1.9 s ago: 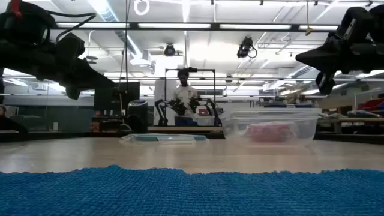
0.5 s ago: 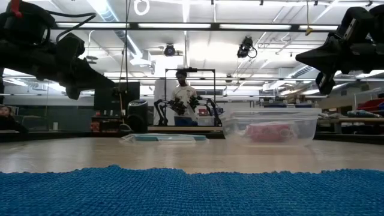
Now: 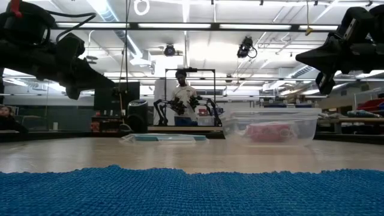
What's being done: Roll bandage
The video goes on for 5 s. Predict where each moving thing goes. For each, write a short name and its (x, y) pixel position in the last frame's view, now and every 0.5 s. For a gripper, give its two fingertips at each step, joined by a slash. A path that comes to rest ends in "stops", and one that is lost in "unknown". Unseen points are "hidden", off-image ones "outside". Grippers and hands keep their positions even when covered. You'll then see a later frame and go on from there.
robot's left gripper: (114, 85)/(114, 85) (114, 85)/(114, 85) (114, 85)/(114, 85) (115, 83)/(115, 83) (118, 66)/(118, 66) (119, 36)/(119, 36) outside outside outside outside outside
robot's right gripper: (296, 59)/(296, 60) (296, 59)/(296, 60) (296, 59)/(296, 60) (296, 59)/(296, 60) (296, 59)/(296, 60) (296, 59)/(296, 60) (294, 45)/(294, 45) outside outside outside outside

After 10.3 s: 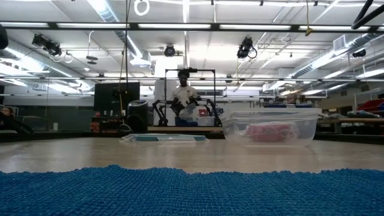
blue bandage: (192, 192) (192, 192) (188, 191) (184, 191) (181, 190) (181, 190) (176, 189) (171, 188) (167, 186) (163, 185) (162, 185)
robot's left gripper: outside outside outside (4, 61)/(3, 61) outside outside outside outside (89, 133)/(89, 133) (103, 33)/(103, 32) outside

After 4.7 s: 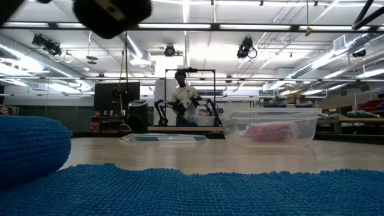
blue bandage: (162, 185) (162, 185) (162, 185) (162, 185) (161, 185) (161, 185) (156, 183) (152, 181) (151, 181) (291, 162) (304, 157)
robot's left gripper: outside outside (12, 113)/(12, 113) (99, 116)/(98, 116) outside outside (53, 77)/(53, 77) outside outside (178, 39)/(178, 38) (160, 10)/(160, 10)

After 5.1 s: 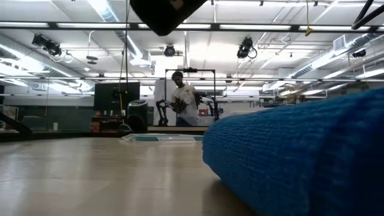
blue bandage: (306, 156) (308, 156) (312, 156) (376, 140) (363, 145) (364, 145) (364, 145) (364, 145) (359, 146) (335, 150) (309, 153)
robot's left gripper: outside (195, 97)/(195, 97) (226, 173)/(226, 173) outside outside outside (313, 21)/(313, 20) outside outside outside outside
robot's right gripper: outside outside outside outside outside outside outside outside outside outside (296, 164)/(296, 164)

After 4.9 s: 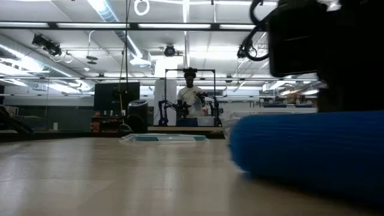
blue bandage: (315, 154) (287, 152) (286, 152) (287, 152) stops
robot's right gripper: (334, 172)/(334, 173) (291, 158)/(291, 159) outside outside (352, 156)/(352, 156) (343, 93)/(343, 93) (344, 28)/(344, 28) outside outside outside outside

